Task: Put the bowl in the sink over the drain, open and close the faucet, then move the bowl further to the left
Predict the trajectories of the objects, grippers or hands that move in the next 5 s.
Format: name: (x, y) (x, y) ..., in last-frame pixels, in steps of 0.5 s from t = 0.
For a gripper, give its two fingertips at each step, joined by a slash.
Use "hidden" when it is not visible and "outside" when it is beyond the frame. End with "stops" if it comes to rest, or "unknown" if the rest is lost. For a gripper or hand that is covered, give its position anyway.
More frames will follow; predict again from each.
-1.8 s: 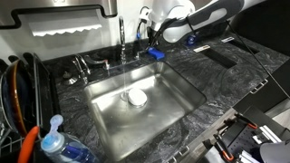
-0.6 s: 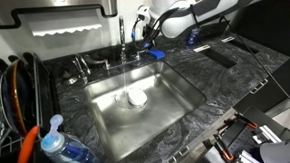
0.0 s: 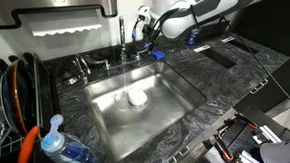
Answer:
gripper: (144, 41)/(149, 52) (144, 41)/(149, 53) (144, 41)/(149, 53) (147, 44)/(152, 55) (152, 45)/(156, 56) (153, 47)/(156, 56) (155, 51)/(156, 54) (150, 51)/(150, 51) (149, 48)/(149, 48) (148, 47)/(148, 47) (154, 49)/(154, 49)

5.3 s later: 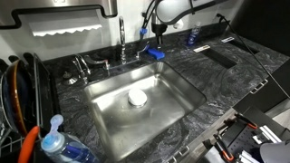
gripper: (159, 49)/(159, 49) (156, 45)/(158, 48) (149, 45)/(156, 54) (150, 62)/(161, 72) (150, 71)/(158, 82) (149, 74)/(156, 85) (127, 87)/(133, 101) (140, 83)/(144, 95) (141, 82)/(145, 94) (140, 86)/(147, 96) (132, 91)/(139, 102)

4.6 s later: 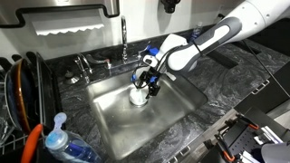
white bowl: (138, 96) (138, 96) (138, 96) (138, 96) (137, 95) (136, 94) (133, 92) (126, 95) (119, 100) (119, 102) (132, 96)
gripper: (138, 87)/(146, 98) (131, 92)/(138, 103) (130, 94)/(137, 105) (133, 94)/(137, 106) (132, 100)/(135, 110) (131, 103)/(132, 107) (131, 102)/(131, 103) (124, 103)/(125, 104) (120, 109)/(120, 111) (124, 113)/(125, 115) (139, 101)/(140, 102)

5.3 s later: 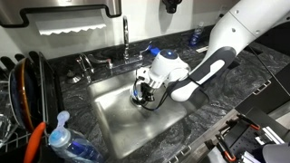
white bowl: (139, 93) (135, 94) (132, 94) (133, 93) (134, 93) (134, 92) (129, 96) (125, 99) (123, 100) stops
gripper: (140, 99)/(141, 100) (135, 102)/(135, 103) (126, 106)/(126, 107) (128, 111)/(129, 113) (135, 101)/(136, 102) (134, 98)/(135, 99) (128, 102)/(129, 103) (122, 105)/(124, 107) (119, 99)/(126, 108) (117, 98)/(128, 110) (130, 88)/(140, 100)

